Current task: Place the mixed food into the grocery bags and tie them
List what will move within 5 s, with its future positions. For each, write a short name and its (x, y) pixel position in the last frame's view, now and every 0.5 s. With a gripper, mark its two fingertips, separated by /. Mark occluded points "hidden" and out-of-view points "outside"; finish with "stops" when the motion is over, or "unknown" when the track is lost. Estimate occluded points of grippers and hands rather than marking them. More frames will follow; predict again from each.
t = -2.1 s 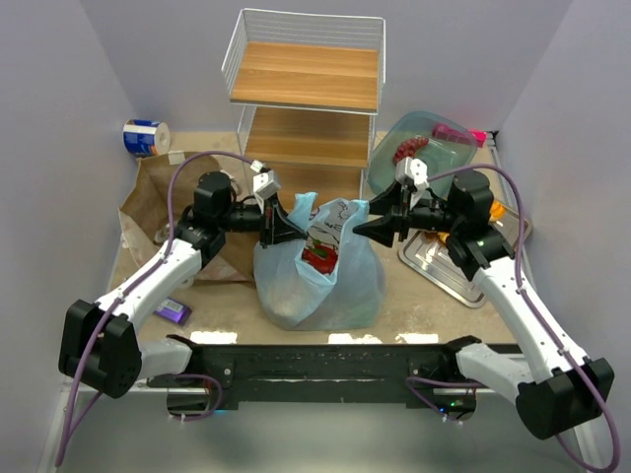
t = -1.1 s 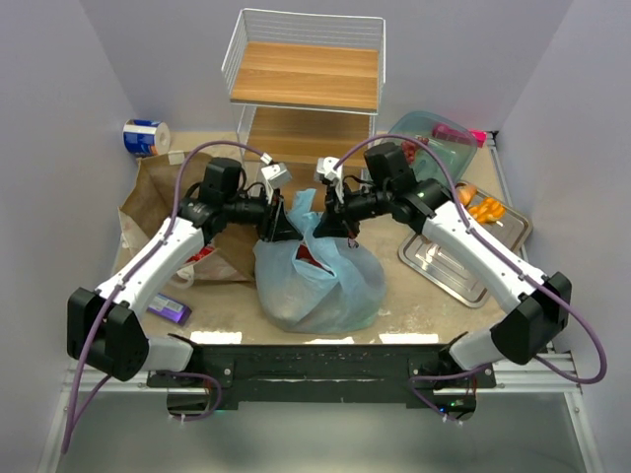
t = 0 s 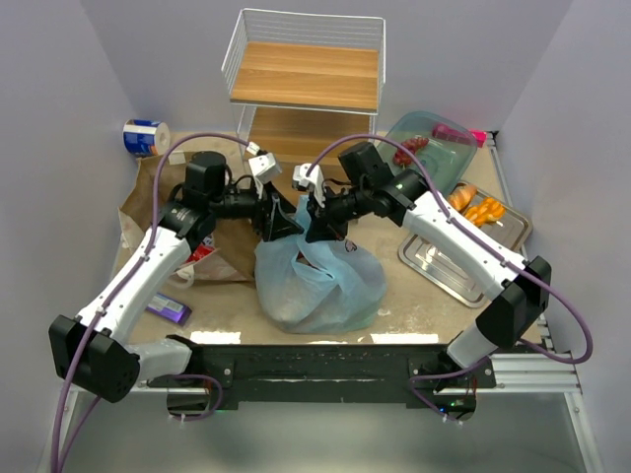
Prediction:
robot's left gripper: (296, 210)/(303, 229) (302, 225)/(302, 225) (298, 227)/(298, 227) (299, 227)/(299, 227) (297, 224)/(297, 224) (295, 223)/(295, 223) (296, 222)/(296, 222) (291, 221)/(295, 228) (269, 215)/(285, 238) (285, 217)/(299, 238) (300, 228)/(309, 241)
robot's right gripper: (307, 239)/(307, 239) (311, 244)/(312, 236) (326, 220)/(338, 190) (308, 213)/(318, 188) (315, 205)/(315, 205) (307, 229)/(307, 229) (299, 257)/(299, 257) stops

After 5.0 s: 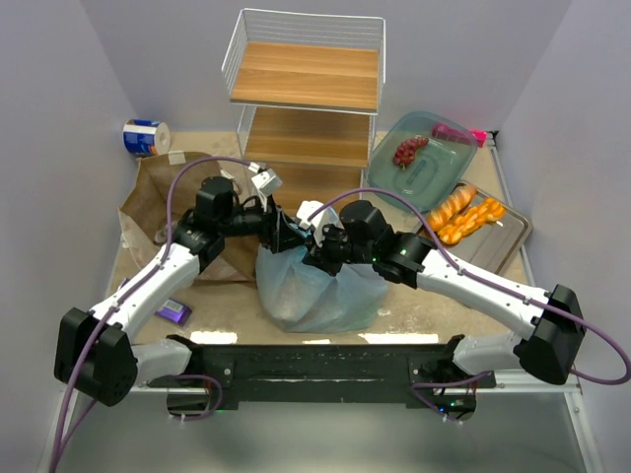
robot's left gripper: (300, 228)/(309, 241) (307, 238)/(307, 238) (303, 236)/(303, 236) (302, 236)/(302, 236) (301, 237)/(301, 237) (309, 237)/(309, 237) (307, 240)/(307, 240) (305, 242)/(305, 242) (303, 242)/(303, 242) (307, 248)/(307, 248) (305, 249)/(305, 249)
robot's right gripper: (303, 260)/(303, 260) (308, 262)/(318, 240) (321, 261)/(338, 227) (306, 267)/(320, 233) (323, 240)/(323, 240) (333, 241)/(338, 235) (348, 246)/(368, 237) (292, 256)/(302, 262) (306, 247)/(315, 259) (305, 246)/(318, 263) (299, 244)/(309, 264)

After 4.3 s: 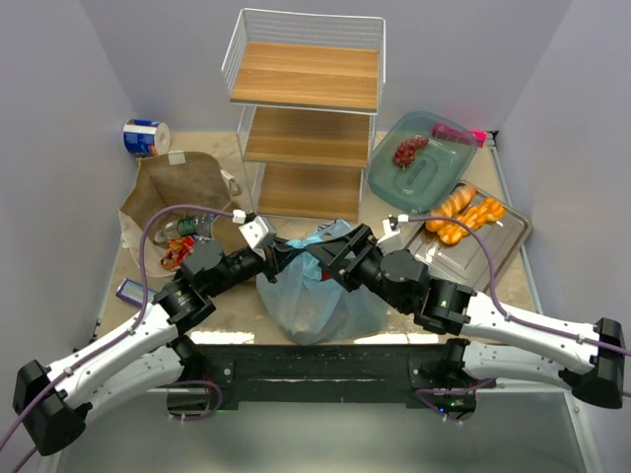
robot's left gripper: (305, 245)/(305, 245) (306, 249)/(306, 249) (309, 256)/(309, 256) (311, 262)/(311, 262) (309, 259)/(309, 259) (308, 259)/(308, 259) (308, 259)/(308, 259) (306, 256)/(306, 256) stops
robot's right gripper: (307, 247)/(319, 261) (303, 248)/(314, 266) (299, 242)/(304, 259) (316, 251)/(317, 254) (335, 239)/(346, 251) (313, 255)/(327, 267) (310, 266)/(322, 280) (328, 257)/(337, 273) (310, 258)/(320, 276) (310, 250)/(320, 269) (304, 251)/(316, 269)

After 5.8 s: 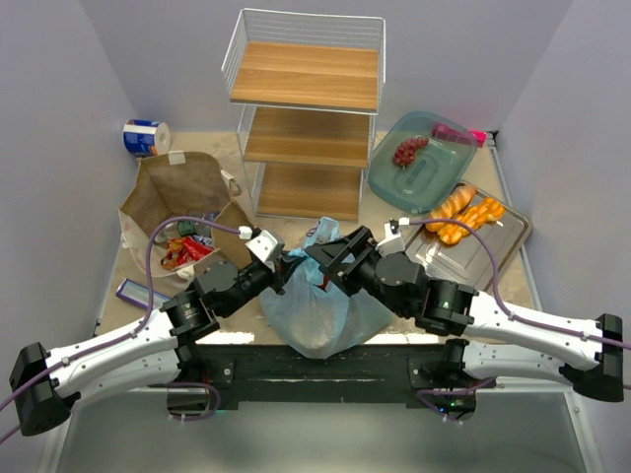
light blue plastic bag: (325, 295) (325, 295) (324, 295) (324, 295) (326, 292) (333, 288) (379, 273) (337, 300) stops
robot's left gripper: (304, 254)/(304, 254) (305, 255)/(305, 255) (306, 258)/(306, 258) (309, 265)/(309, 265) (313, 266)/(313, 266) (306, 246)/(326, 272) (333, 239)/(344, 260) (335, 256)/(341, 271) (317, 251)/(323, 262) (317, 253)/(321, 263) (319, 260)/(319, 260)
robot's right gripper: (307, 249)/(320, 265) (303, 253)/(317, 269) (302, 252)/(314, 270) (312, 248)/(316, 258) (318, 246)/(320, 250) (348, 237)/(348, 237) (367, 229)/(367, 229) (341, 248)/(341, 248) (328, 249)/(328, 249) (320, 254)/(320, 254) (318, 255)/(318, 255)

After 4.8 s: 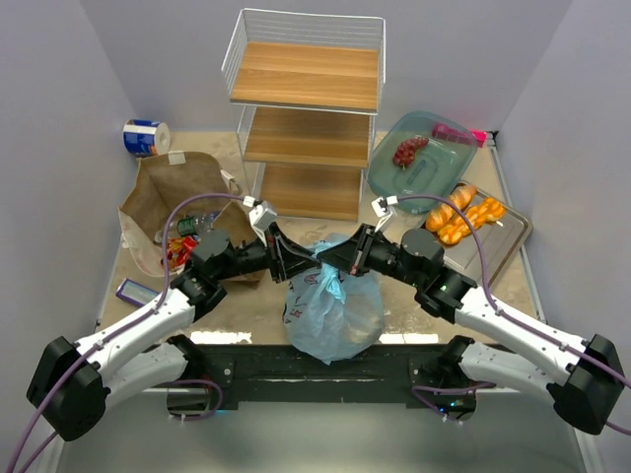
light blue plastic bag: (333, 302) (333, 301) (334, 301) (334, 300) (334, 296) (332, 284) (328, 278) (328, 270) (322, 277) stops
robot's left gripper: (319, 258)/(320, 261) (318, 262)/(318, 262) (317, 261)/(317, 261) (317, 262)/(317, 262) (315, 259)/(315, 259) (298, 235)/(298, 235) (273, 246)/(273, 246) (257, 246)/(257, 246) (243, 236)/(246, 237) (207, 172)/(242, 182) (145, 185)/(184, 178)
robot's right gripper: (318, 255)/(318, 255) (317, 257)/(322, 257) (331, 271)/(342, 267) (324, 291)/(335, 287) (333, 285)/(333, 285) (366, 236)/(366, 236) (389, 243)/(389, 243) (399, 241)/(399, 241) (420, 243)/(420, 243) (343, 235)/(374, 222) (298, 270)/(325, 244)

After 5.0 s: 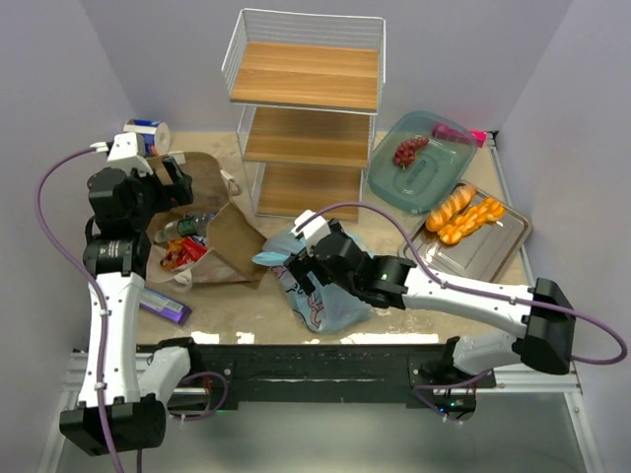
light blue plastic bag: (323, 276) (323, 276) (296, 249) (236, 219) (175, 198) (166, 196) (177, 199) (179, 209) (177, 219) stops
robot's left gripper: (149, 183)/(188, 177) (116, 189)/(158, 176) (119, 169)/(161, 158) (78, 138)/(125, 121) (54, 125)/(106, 106) (61, 122)/(112, 105) (66, 124)/(117, 107) (67, 127)/(118, 111) (87, 128)/(137, 117) (101, 128)/(148, 119) (96, 116)/(144, 107)
robot's right gripper: (298, 271)/(326, 245) (312, 270)/(333, 251) (311, 238)/(312, 237) (222, 144)/(222, 144) (150, 161)/(151, 160) (141, 137)/(141, 137) (176, 191)/(176, 190) (196, 206)/(196, 206) (200, 232)/(200, 232) (186, 236)/(207, 216) (149, 206)/(159, 197)

